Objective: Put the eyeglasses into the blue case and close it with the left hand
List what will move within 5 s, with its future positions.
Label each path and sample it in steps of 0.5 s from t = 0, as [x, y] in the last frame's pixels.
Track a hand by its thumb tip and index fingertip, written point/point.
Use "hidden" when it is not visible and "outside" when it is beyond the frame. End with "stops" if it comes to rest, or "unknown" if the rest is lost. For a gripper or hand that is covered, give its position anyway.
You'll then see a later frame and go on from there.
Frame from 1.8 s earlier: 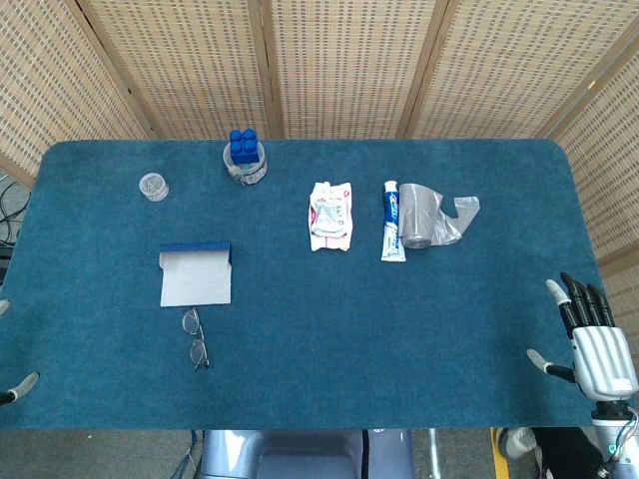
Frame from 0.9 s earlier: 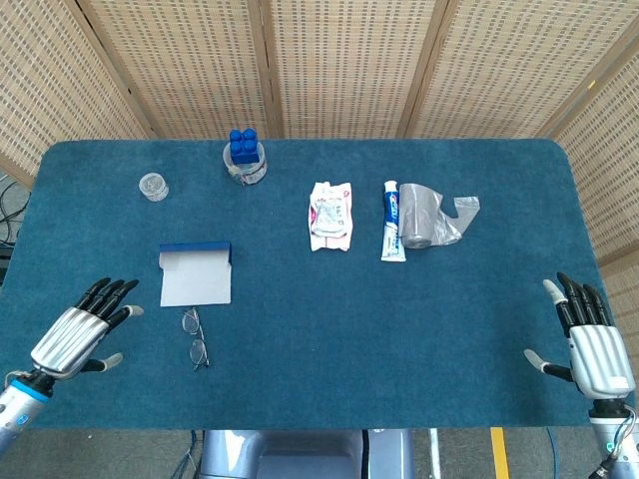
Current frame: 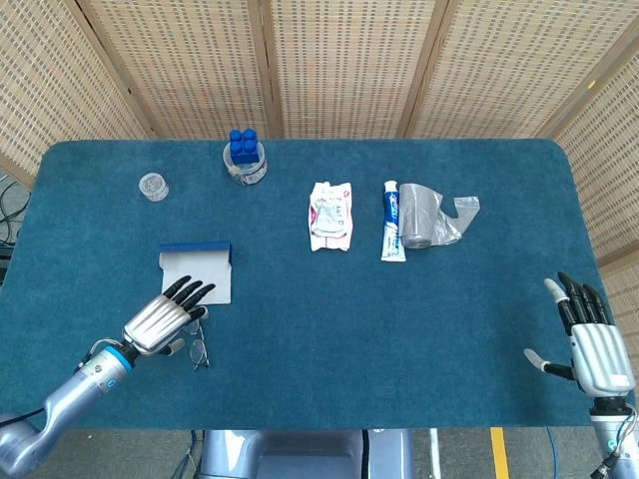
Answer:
eyeglasses: [196, 338] [196, 338] [196, 338] [194, 340] [194, 340] [184, 314] [186, 284] [192, 266] [196, 261] stops
left robot hand: [184, 341]/[206, 312] [186, 343]/[208, 318] [190, 343]/[209, 324] [190, 340]/[202, 329] [190, 338]/[197, 331] [179, 315]/[183, 307] [178, 285]/[183, 277] [184, 266]/[189, 258] [188, 262]/[194, 252] [189, 265]/[198, 223] [176, 289]/[179, 229]

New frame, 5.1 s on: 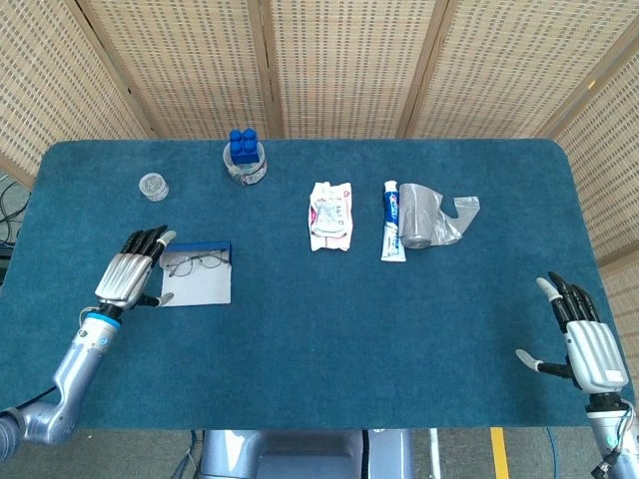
eyeglasses: [197, 262] [197, 262] [197, 262] [197, 262] [197, 262] [196, 258] [195, 251] [194, 252] [192, 263] [186, 279] [183, 288]
blue glasses case: [196, 273] [196, 273] [196, 273] [196, 273] [196, 273] [195, 268] [193, 259] [193, 257] [191, 265] [186, 279] [182, 289]
left robot hand: [173, 294]/[175, 233] [183, 313]/[189, 258] [187, 310]/[191, 271] [189, 309]/[191, 274] [190, 308]/[192, 276] [188, 301]/[192, 277] [181, 287]/[188, 270] [179, 276]/[185, 261] [176, 276]/[181, 262] [166, 286]/[169, 273] [165, 291]/[169, 281]

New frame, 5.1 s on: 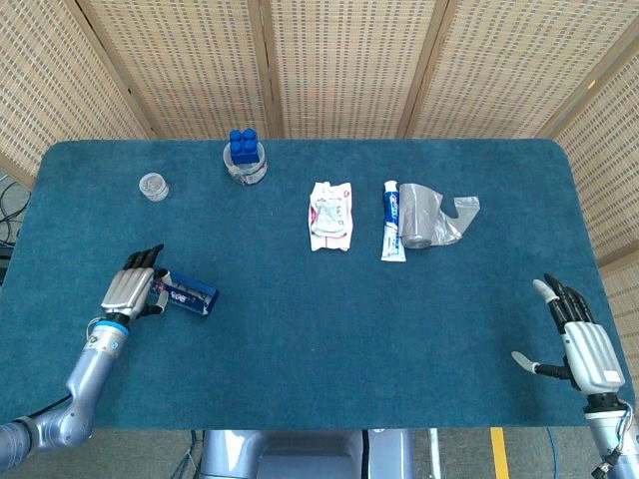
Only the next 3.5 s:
left robot hand: [166, 291]/[170, 282] [174, 284]/[179, 276] [172, 285]/[172, 242] [168, 304]/[173, 243] [179, 308]/[190, 253] [180, 304]/[189, 265] [176, 303]/[184, 260] [144, 299]/[143, 241]

